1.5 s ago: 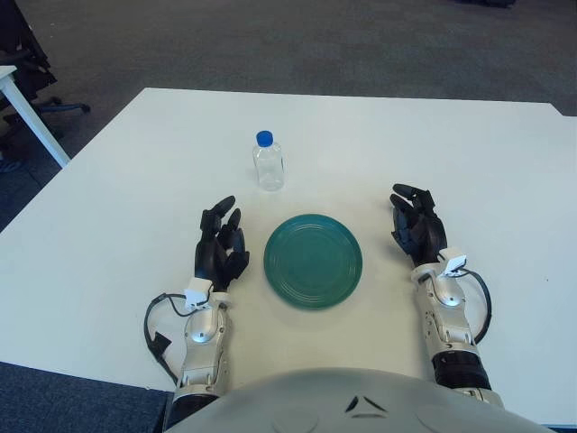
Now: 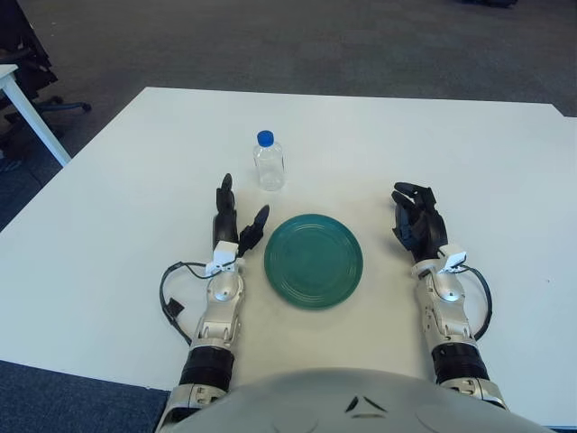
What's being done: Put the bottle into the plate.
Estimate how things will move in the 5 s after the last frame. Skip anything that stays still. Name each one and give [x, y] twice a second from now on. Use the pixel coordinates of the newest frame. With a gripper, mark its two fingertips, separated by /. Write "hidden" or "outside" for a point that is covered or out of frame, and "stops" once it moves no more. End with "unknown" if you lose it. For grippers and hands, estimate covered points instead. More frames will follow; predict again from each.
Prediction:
clear plastic bottle with blue cap: [269, 163] [269, 163] [269, 163] [269, 163] [269, 163] [269, 163] [269, 163] [270, 162] [273, 159] [276, 157] [276, 152]
left gripper: [268, 206]/[228, 174] [272, 199]/[233, 168] [276, 193]/[237, 162] [280, 187]/[242, 156] [282, 175]/[241, 148] [285, 164]/[240, 139] [287, 154]/[241, 133] [290, 152]/[244, 132] [294, 148]/[248, 129] [297, 146]/[253, 130] [293, 144]/[265, 134]

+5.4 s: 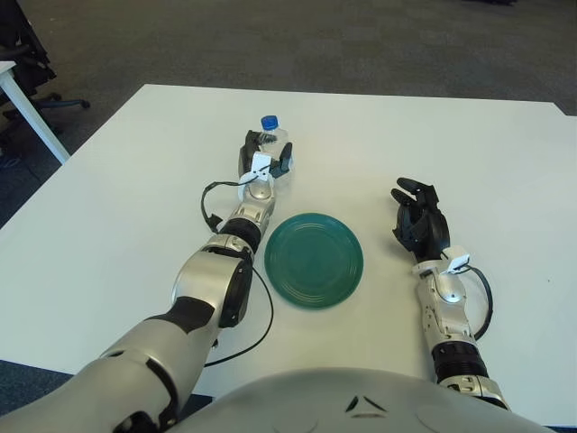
clear plastic bottle with blue cap: [275, 149] [278, 147] [283, 152] [293, 170] [306, 225] [316, 257] [317, 255] [318, 253] [317, 246] [311, 244] [306, 237]
left gripper: [289, 143]/[275, 138] [291, 143]/[277, 135] [298, 151]/[280, 134] [308, 178]/[290, 144] [317, 238]/[306, 195] [322, 267]/[315, 222] [323, 260]/[315, 221] [324, 254]/[314, 220] [323, 245]/[312, 215] [317, 243]/[307, 209] [313, 239]/[302, 204]
right gripper: [402, 206]/[397, 180] [402, 206]/[397, 181] [401, 207]/[397, 181] [401, 207]/[397, 181] [397, 206]/[392, 182] [393, 203]/[389, 180] [392, 202]/[387, 180] stops

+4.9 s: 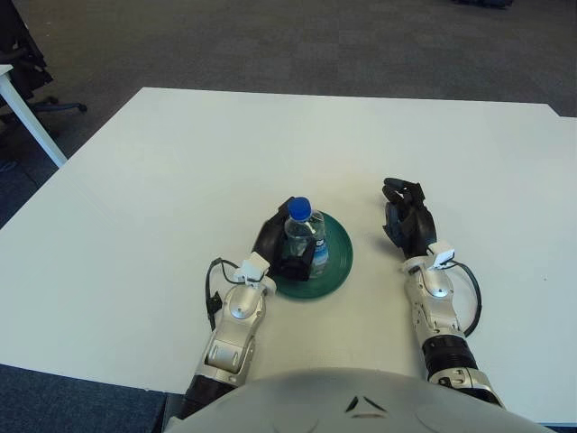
clear plastic bottle with blue cap: [307, 238] [303, 235] [303, 233] [303, 232] [305, 231] [307, 229] [309, 225] [309, 223] [306, 222] [301, 215] [301, 205]
green plate: [305, 253] [305, 253] [305, 253] [305, 253] [304, 251] [304, 246] [299, 244] [290, 241] [286, 241] [283, 235] [282, 229]
left gripper: [313, 239]/[303, 205] [312, 240]/[298, 200] [312, 238]/[298, 199] [312, 236]/[299, 199] [314, 233]/[301, 200] [315, 230]/[303, 198] [319, 237]/[303, 197] [320, 244]/[298, 189] [313, 243]/[288, 179] [299, 227]/[275, 170] [283, 212]/[263, 152]

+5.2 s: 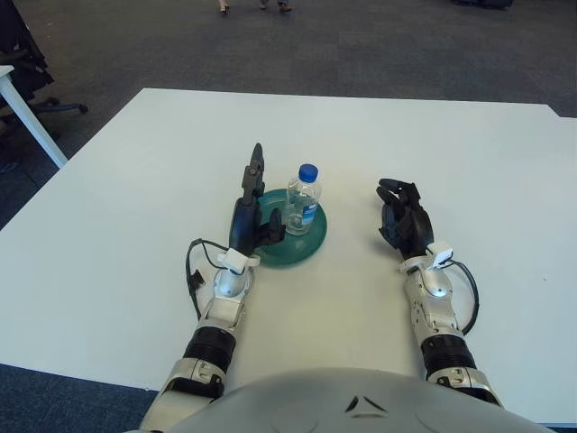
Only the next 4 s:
left gripper: [277, 208]/[259, 143] [260, 210]/[259, 156] [253, 208]/[264, 163] [241, 203]/[257, 162] [222, 191]/[238, 157] [219, 193]/[234, 163] [216, 200]/[229, 173] [227, 205]/[240, 181] [230, 211]/[240, 184]

